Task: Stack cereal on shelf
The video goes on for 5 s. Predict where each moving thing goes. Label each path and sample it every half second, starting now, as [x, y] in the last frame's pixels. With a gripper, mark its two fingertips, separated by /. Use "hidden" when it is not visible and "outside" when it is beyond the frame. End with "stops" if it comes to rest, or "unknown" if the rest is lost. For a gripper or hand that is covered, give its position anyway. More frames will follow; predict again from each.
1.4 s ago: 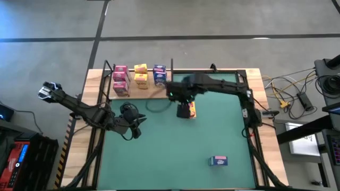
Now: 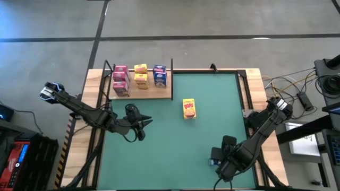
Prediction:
blue cereal box: [218, 161] [218, 161] [218, 161] [218, 161] [209, 158] [186, 137] [169, 116] [161, 94] [159, 88] hidden hidden
robot's right gripper: [221, 166]/[222, 154] [221, 169]/[221, 156] [219, 167]/[220, 155] [219, 165]/[219, 154] [210, 163]/[211, 157] [184, 144]/[184, 137] [172, 119]/[173, 113] [166, 97]/[167, 91] [162, 90]/[164, 84] [160, 92]/[161, 86] [159, 91]/[160, 85]

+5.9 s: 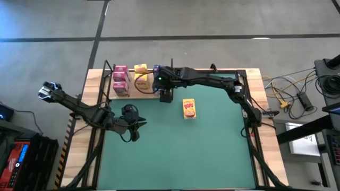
yellow cereal box: [189, 109] [189, 109] [189, 109] [189, 109] [189, 109] [190, 113] [190, 120] [190, 119] [190, 119] [188, 120] [186, 121]
robot's left gripper: [146, 120]/[147, 122] [146, 120]/[147, 122] [146, 120]/[147, 122] [148, 121]/[149, 123] [151, 122]/[152, 124] [153, 121]/[154, 123] [160, 123]/[162, 126] [165, 120]/[169, 126] [170, 121]/[174, 127] [177, 124]/[181, 130] [177, 123]/[181, 129]
robot's right gripper: [161, 90]/[162, 81] [174, 94]/[176, 86] [188, 108]/[190, 100] [189, 119]/[192, 111] [189, 116]/[194, 111] [190, 119]/[194, 115] [191, 125]/[195, 121] [191, 126]/[195, 121] [198, 124]/[200, 118] [196, 121]/[197, 115] [191, 127]/[191, 121]

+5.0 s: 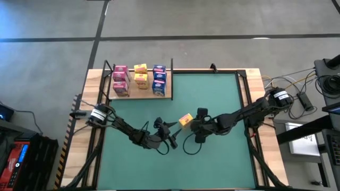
yellow cereal box: [186, 121] [185, 122] [185, 122] [184, 122] [184, 122] [185, 123] [182, 122] [172, 119] [156, 112] [149, 109] [148, 109]
robot's left gripper: [177, 123]/[181, 129] [177, 121]/[181, 127] [176, 122]/[181, 129] [176, 119]/[182, 128] [178, 119]/[184, 128] [180, 118]/[185, 127] [181, 119]/[184, 124] [169, 118]/[172, 123] [153, 111]/[155, 116] [144, 106]/[147, 110] [144, 107]/[148, 112]
robot's right gripper: [191, 127]/[191, 121] [189, 128]/[190, 122] [189, 129]/[190, 122] [189, 129]/[190, 122] [189, 129]/[190, 123] [189, 129]/[190, 123] [193, 128]/[193, 121] [197, 123]/[198, 116] [200, 123]/[201, 116] [203, 122]/[204, 116] [208, 121]/[208, 114]

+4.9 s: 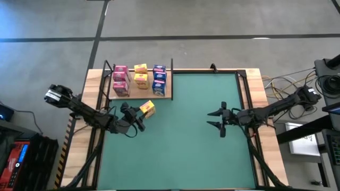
robot's left gripper: [144, 107]/[148, 111] [144, 107]/[148, 112] [145, 108]/[148, 112] [144, 109]/[147, 114] [145, 109]/[149, 115] [139, 102]/[146, 108] [137, 101]/[145, 103] [137, 106]/[146, 104] [138, 106]/[149, 101] [140, 110]/[150, 102] [140, 111]/[150, 103]

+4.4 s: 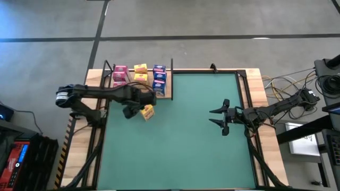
yellow cereal box: [147, 112] [148, 112] [148, 112] [148, 112] [148, 112] [149, 111] [150, 111] [150, 111] hidden hidden [142, 89]
robot's left gripper: [140, 109]/[150, 102] [140, 111]/[150, 103] [140, 114]/[150, 105] [140, 113]/[151, 105] [141, 112]/[150, 105] [140, 112]/[151, 103] [142, 111]/[153, 103] [141, 112]/[152, 105] [140, 107]/[150, 102] [135, 94]/[146, 91] [136, 89]/[147, 87]

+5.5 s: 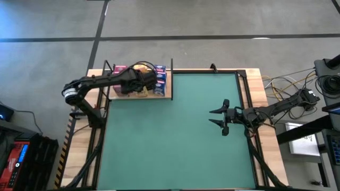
robot's left gripper: [135, 89]/[146, 87] [134, 88]/[147, 86] [133, 88]/[147, 87] [129, 86]/[142, 89] [133, 92]/[142, 98] [133, 93]/[140, 100] [131, 93]/[137, 101] [128, 93]/[133, 102] [130, 94]/[134, 105] stops

